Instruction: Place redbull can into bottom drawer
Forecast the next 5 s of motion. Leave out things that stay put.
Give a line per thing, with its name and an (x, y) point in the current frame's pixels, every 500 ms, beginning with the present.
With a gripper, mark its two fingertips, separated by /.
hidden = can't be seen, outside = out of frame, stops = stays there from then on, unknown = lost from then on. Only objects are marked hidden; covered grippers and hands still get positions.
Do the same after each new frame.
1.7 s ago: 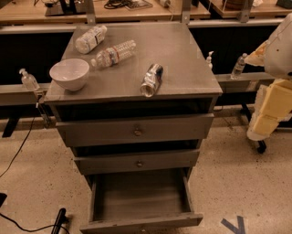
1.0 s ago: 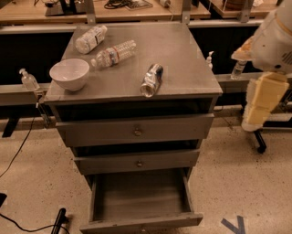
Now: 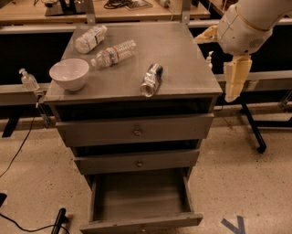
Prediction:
robot gripper with yellow fingers: (194, 41)/(229, 101) (186, 45)/(229, 96) (175, 53)/(224, 92) (161, 64)/(216, 88) (153, 70)/(210, 90) (151, 72)/(207, 92) (153, 68)/(211, 87) (153, 61)/(208, 85) (144, 62)/(197, 85) (136, 71)/(185, 88) (143, 80)/(179, 90)

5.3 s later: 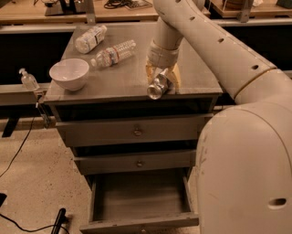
silver and blue Red Bull can: (161, 84) (158, 79) (163, 70) (175, 74) (174, 86) (167, 103) (160, 119) (164, 118) (175, 138) (185, 156) (181, 151)
robot gripper with yellow fingers: (150, 83)/(177, 90) (150, 79)/(166, 86) (154, 70)/(170, 79) (165, 71)/(181, 82) (164, 82)/(179, 95) (158, 97)/(171, 111) (151, 113)/(163, 128) (156, 111)/(167, 127) (170, 130)/(177, 148) (181, 147)/(185, 166) (177, 143)/(179, 161)

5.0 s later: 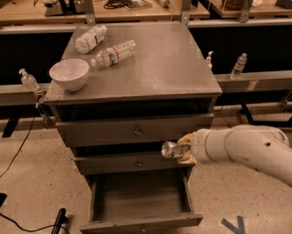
silver and blue Red Bull can: (181, 151) (173, 165) (172, 182) (172, 191) (170, 192) (167, 191) (167, 190) (165, 190) (161, 187) (158, 189) (158, 190)
robot gripper with yellow fingers: (177, 143)/(179, 161) (169, 157)/(171, 173) (168, 173)/(170, 189) (168, 183)/(169, 199) (166, 184)/(167, 199) (165, 184)/(164, 198) (166, 184)/(163, 197) (164, 184)/(162, 196) (159, 182)/(157, 192) (158, 183)/(155, 194) (158, 184)/(156, 195)

